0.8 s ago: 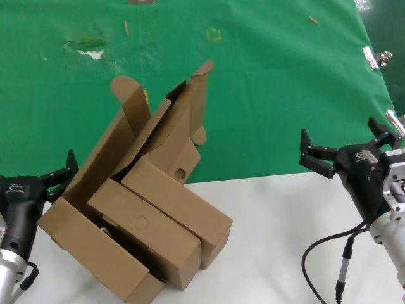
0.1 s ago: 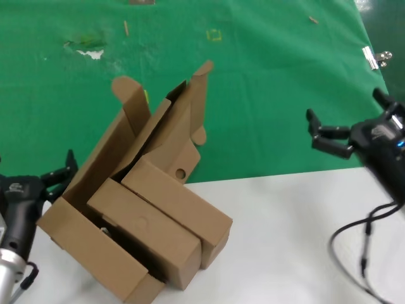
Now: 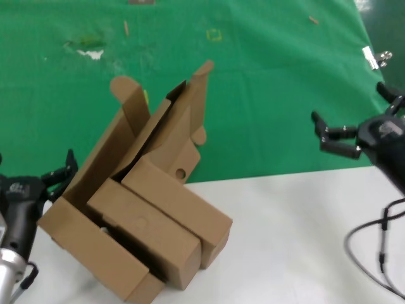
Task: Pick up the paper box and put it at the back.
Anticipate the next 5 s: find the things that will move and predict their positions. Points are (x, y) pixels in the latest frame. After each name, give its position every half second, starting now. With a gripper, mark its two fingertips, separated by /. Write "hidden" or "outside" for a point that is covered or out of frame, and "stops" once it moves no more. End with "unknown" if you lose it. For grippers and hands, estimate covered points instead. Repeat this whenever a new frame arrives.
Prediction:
brown cardboard box with open lid: (180, 177) (180, 177) (180, 177) (180, 178) (181, 181) (254, 151) (322, 95) (347, 88) (334, 81) (295, 88) (271, 104)
robot's left gripper: outside/(67, 153) (2, 152)/(62, 150) (17, 147)/(50, 146) (29, 145)/(40, 145) (32, 145)/(37, 145) stops
robot's right gripper: (315, 119)/(378, 88) (271, 245)/(294, 177) (231, 279)/(242, 210) (217, 283)/(223, 232) (215, 268)/(219, 243) (228, 244)/(230, 236) (294, 165)/(296, 161) (328, 165)/(329, 161) (323, 159)/(324, 156) (296, 166)/(296, 163) (277, 170)/(277, 165)

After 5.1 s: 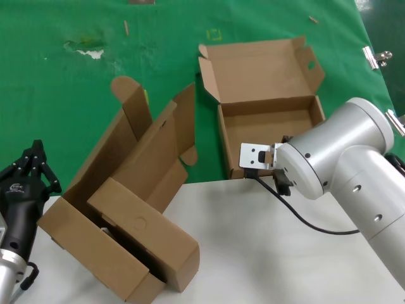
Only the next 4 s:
robot's left gripper: (32, 145)/(37, 145) (32, 145)/(37, 145) (32, 145)/(37, 145) (29, 145)/(40, 145) (22, 146)/(46, 146) (16, 147)/(51, 147) (4, 151)/(61, 150) outside/(67, 153) outside/(68, 154)
robot's right gripper: (275, 173)/(276, 167) (269, 160)/(272, 139) (292, 135)/(310, 92) (252, 149)/(278, 90) (225, 145)/(262, 84) (226, 128)/(278, 77) (257, 118)/(320, 84) (298, 128)/(365, 114) (300, 129)/(367, 116)

